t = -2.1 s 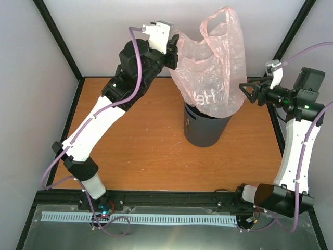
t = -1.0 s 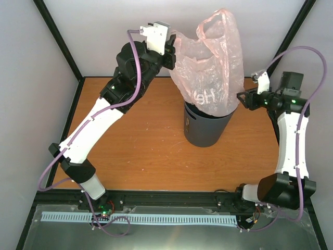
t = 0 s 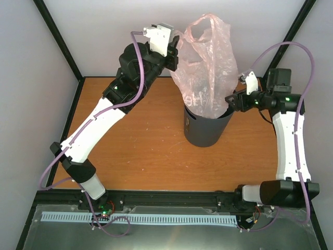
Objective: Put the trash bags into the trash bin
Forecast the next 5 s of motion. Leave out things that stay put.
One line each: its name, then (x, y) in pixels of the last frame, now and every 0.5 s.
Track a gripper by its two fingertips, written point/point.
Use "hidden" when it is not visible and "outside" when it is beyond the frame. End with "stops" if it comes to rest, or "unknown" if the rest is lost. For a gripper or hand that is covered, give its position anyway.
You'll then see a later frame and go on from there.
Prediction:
pink plastic trash bag: (207, 68) (210, 70) (210, 71) (210, 76) (210, 78) (209, 80) (212, 80) (215, 87) (204, 91) (189, 96) (186, 96)
dark grey trash bin: (209, 113) (209, 113) (209, 113) (209, 113) (209, 113) (209, 113) (209, 113) (209, 113) (197, 112) (185, 110) (185, 110)
robot's left gripper: (176, 36)/(176, 36) (181, 39)/(181, 39) (191, 45)/(191, 45) (198, 59)/(198, 59) (194, 62)/(194, 62) (196, 68)/(196, 68) (201, 75)/(201, 75) (212, 91)/(212, 91) (197, 97)/(197, 97) (172, 102)/(172, 102) (169, 103)/(169, 103)
robot's right gripper: (226, 99)/(235, 95) (225, 109)/(233, 103) (211, 106)/(218, 101) (223, 109)/(233, 102) (249, 86)/(259, 84) (225, 90)/(234, 87) (238, 89)/(250, 86) (242, 106)/(253, 104) (225, 110)/(234, 107) (212, 104)/(222, 99) (214, 103)/(220, 96)

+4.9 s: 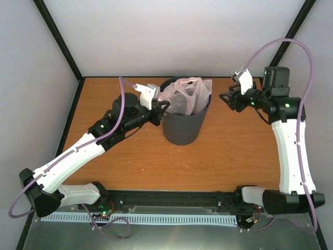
pink plastic trash bag: (187, 96) (184, 97) (182, 96) (183, 97) (179, 100) (181, 102) (185, 104) (185, 107) (184, 108) (181, 106) (179, 108)
robot's left gripper: (169, 103)/(169, 103) (170, 101)/(170, 101) (171, 100)/(171, 100) (171, 101)/(171, 101) (157, 99)/(157, 99) (152, 102)/(152, 102) (155, 117)/(155, 117) (150, 121)/(150, 121) (139, 118)/(139, 118) (136, 110)/(136, 110) (140, 123)/(140, 123)
robot's right gripper: (220, 96)/(229, 89) (189, 113)/(194, 103) (178, 92)/(187, 80) (171, 87)/(174, 83) (186, 97)/(187, 96) (205, 120)/(206, 119) (213, 131)/(213, 131) (218, 130)/(219, 129) (222, 131)/(223, 130) (220, 128)/(221, 127) (215, 138)/(216, 136)

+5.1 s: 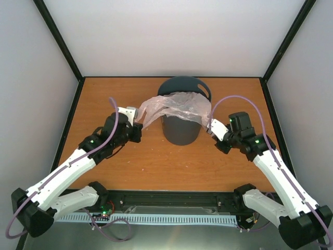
pink plastic trash bag: (178, 108) (179, 108) (180, 108) (183, 108) (183, 110) (182, 110) (182, 110) (182, 110) (183, 107) (186, 103) (184, 96)
robot's left gripper: (141, 125)/(141, 125) (147, 126)/(147, 126) (142, 128)/(148, 129) (129, 113)/(142, 118) (140, 116)/(151, 123) (142, 114)/(150, 119) (147, 111)/(152, 114) (147, 111)/(153, 115) (148, 102)/(148, 102) (153, 89)/(153, 89) (152, 74)/(152, 74)
robot's right gripper: (214, 138)/(215, 136) (214, 138)/(215, 136) (215, 141)/(221, 131) (221, 137)/(236, 118) (222, 137)/(237, 115) (212, 129)/(222, 113) (207, 125)/(216, 111) (204, 124)/(211, 113) (208, 105)/(208, 104) (209, 92)/(210, 92) (212, 80)/(212, 80)

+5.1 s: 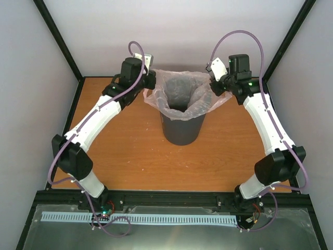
pink plastic trash bag: (184, 95) (184, 95) (184, 98) (185, 99) (185, 99) (185, 99) (185, 99) (184, 102) (183, 104) stops
robot's left gripper: (152, 72)/(152, 72) (158, 79)/(158, 79) (158, 96)/(158, 96) (147, 101)/(153, 100) (140, 116)/(147, 116) (147, 115)/(156, 120) (154, 114)/(158, 116) (154, 121)/(154, 121) (156, 129)/(157, 129) (154, 134)/(161, 139) (138, 119)/(146, 121)
robot's right gripper: (211, 80)/(212, 79) (210, 81)/(211, 81) (206, 92)/(206, 92) (217, 96)/(224, 93) (219, 116)/(227, 111) (214, 123)/(222, 112) (214, 119)/(216, 116) (213, 126)/(214, 126) (210, 133)/(210, 132) (209, 141)/(214, 134) (212, 136)/(217, 128)

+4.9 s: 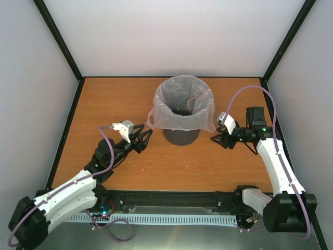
pink plastic trash bag: (183, 105) (183, 105) (183, 105) (183, 105) (184, 105) (181, 107) (168, 119) (160, 127) stops
dark grey trash bin: (184, 110) (184, 110) (184, 111) (183, 111) (184, 112) (181, 114) (168, 124) (160, 130) stops
robot's left gripper: (144, 125)/(152, 130) (130, 112)/(138, 109) (148, 114)/(154, 112) (155, 125)/(161, 124) (143, 118)/(150, 116) (139, 104)/(148, 105) (148, 98)/(155, 101) (150, 111)/(157, 114) (166, 119)/(168, 120) (164, 127)/(164, 127) (165, 137)/(165, 137)
robot's right gripper: (212, 139)/(217, 131) (225, 116)/(233, 112) (224, 102)/(231, 100) (204, 113)/(210, 111) (218, 96)/(225, 95) (205, 94)/(210, 92) (185, 114)/(188, 110) (188, 123)/(191, 118) (207, 121)/(214, 115) (205, 128)/(212, 123) (205, 129)/(211, 123)

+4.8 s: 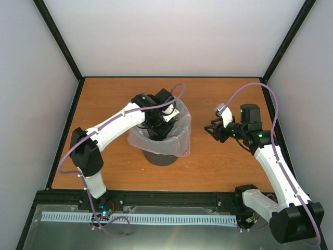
pink plastic trash bag: (160, 127) (160, 127) (160, 127) (160, 127) (161, 126) (164, 124) (166, 122) (167, 120) (167, 121) (167, 122) (169, 124)
dark grey trash bin: (160, 130) (160, 130) (160, 130) (160, 130) (161, 130) (164, 128) (166, 127) stops
robot's left gripper: (166, 133)/(167, 134) (167, 140)/(167, 140) (166, 147)/(166, 147) (164, 142)/(164, 142) (165, 149)/(165, 149) (169, 153)/(170, 153) (169, 151)/(171, 152) (172, 144)/(175, 147) (174, 139)/(177, 141) (165, 105)/(173, 109) (124, 122)/(132, 120)
robot's right gripper: (205, 128)/(211, 123) (205, 129)/(211, 123) (205, 128)/(211, 123) (205, 128)/(211, 123) (205, 128)/(211, 123) (207, 122)/(212, 114) (191, 132)/(193, 122) (176, 146)/(176, 134) (178, 145)/(178, 133) (179, 145)/(179, 132) (173, 124)/(176, 110)

